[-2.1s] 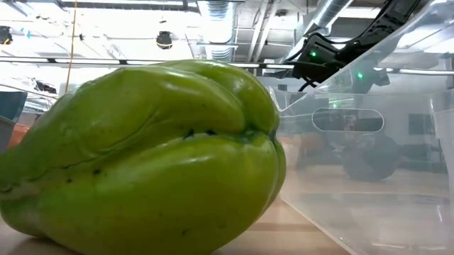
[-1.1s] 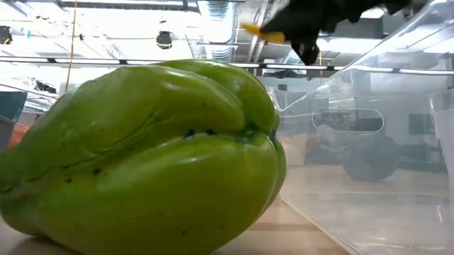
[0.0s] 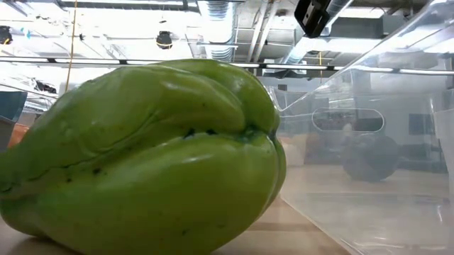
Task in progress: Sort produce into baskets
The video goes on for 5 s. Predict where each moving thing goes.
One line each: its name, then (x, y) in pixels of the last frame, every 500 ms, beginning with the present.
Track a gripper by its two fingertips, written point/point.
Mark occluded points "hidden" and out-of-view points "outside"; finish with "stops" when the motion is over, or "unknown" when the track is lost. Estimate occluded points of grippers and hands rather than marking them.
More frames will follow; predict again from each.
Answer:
robot's left gripper: outside outside outside outside outside outside outside outside outside outside (155, 21)/outside
robot's right gripper: outside outside outside outside outside/(275, 16) stops

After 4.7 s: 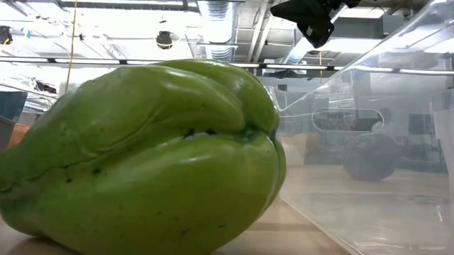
green chayote: (145, 157) (145, 157) (145, 157) (143, 156) (137, 154) (131, 152) (118, 125) (92, 63) (67, 1) hidden hidden
robot's left gripper: outside (159, 70)/outside (181, 67)/outside (178, 73)/outside (212, 68)/outside (216, 100)/outside (206, 176)/(98, 168) (188, 140)/(87, 103) (122, 17)/outside outside outside

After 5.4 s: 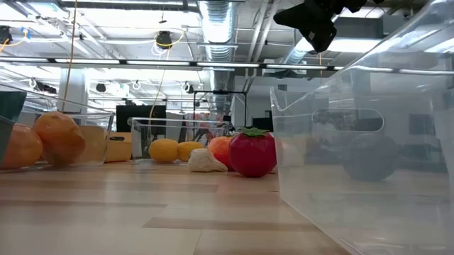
light green gourd: hidden hidden hidden hidden hidden hidden hidden hidden hidden (268, 113) (271, 90)
robot's left gripper: outside (154, 56)/(105, 37) (230, 95)/(240, 96) (242, 103)/(266, 102) (228, 121)/(258, 123) (225, 139)/(258, 141) (226, 151)/(259, 151) (231, 151)/(259, 151) (235, 149)/(259, 149) (252, 122)/(275, 122) (262, 91)/(279, 90)
robot's right gripper: outside/(278, 23) outside/(274, 16) (300, 20)/(299, 36) (302, 47)/(307, 57) (298, 69)/(306, 76) (298, 73)/(306, 79) (298, 73)/(305, 79) (298, 73)/(305, 79) (298, 73)/(305, 79) (298, 73)/(306, 78) (310, 51)/(317, 59)

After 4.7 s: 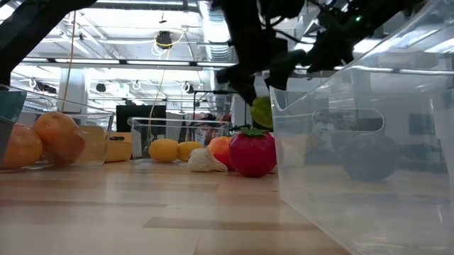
light green gourd: (268, 113) (272, 75) (204, 14) hidden hidden hidden hidden hidden hidden hidden hidden
robot's left gripper: (257, 110)/(279, 110) (257, 74)/(271, 69) (192, 15)/outside outside outside outside outside outside (207, 18)/outside (224, 39)/(211, 31) (211, 22)/(198, 14)
robot's right gripper: (301, 65)/(308, 72) (312, 48)/(319, 57) (312, 46)/(318, 55) (316, 30)/(318, 46) (321, 20)/(320, 39) (322, 19)/(320, 38) (324, 23)/(322, 41) (328, 30)/(325, 46) (328, 30)/(325, 46) (325, 30)/(327, 49) (324, 30)/(326, 49)

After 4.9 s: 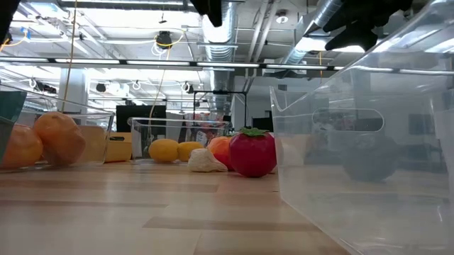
robot's left gripper: (216, 25)/(202, 15) (196, 43)/(188, 33) (188, 70)/(184, 62) (199, 80)/(199, 74) stops
robot's right gripper: (324, 30)/(326, 49) (324, 26)/(326, 51) (323, 40)/(326, 64) (333, 97)/(347, 104) (341, 127)/(359, 126) (351, 156)/(367, 149) (353, 160)/(364, 155) (344, 106)/(353, 113) outside outside outside

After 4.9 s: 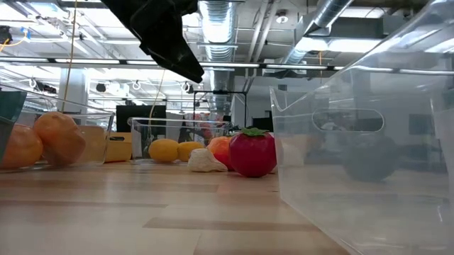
dark red tomato with green stem: (253, 154) (253, 154) (253, 154) (253, 154) (253, 154) (252, 146) (250, 127) (248, 103) (254, 58) (261, 29) (264, 20)
robot's left gripper: (201, 80)/(201, 75) (201, 80)/(203, 73) (219, 59)/(227, 38) (238, 60)/(244, 41) (260, 105)/(267, 108) (256, 136)/(263, 149) (252, 147)/(258, 161) (255, 99)/(263, 103) (248, 45)/(257, 48) (263, 23)/(277, 21) (270, 14)/(285, 9)
robot's right gripper: outside outside outside outside/(448, 89) outside/(427, 88) outside/(425, 85) (453, 10)/(416, 80) (344, 14)/(346, 69) outside/(283, 45) outside/(281, 44) outside/(279, 39)

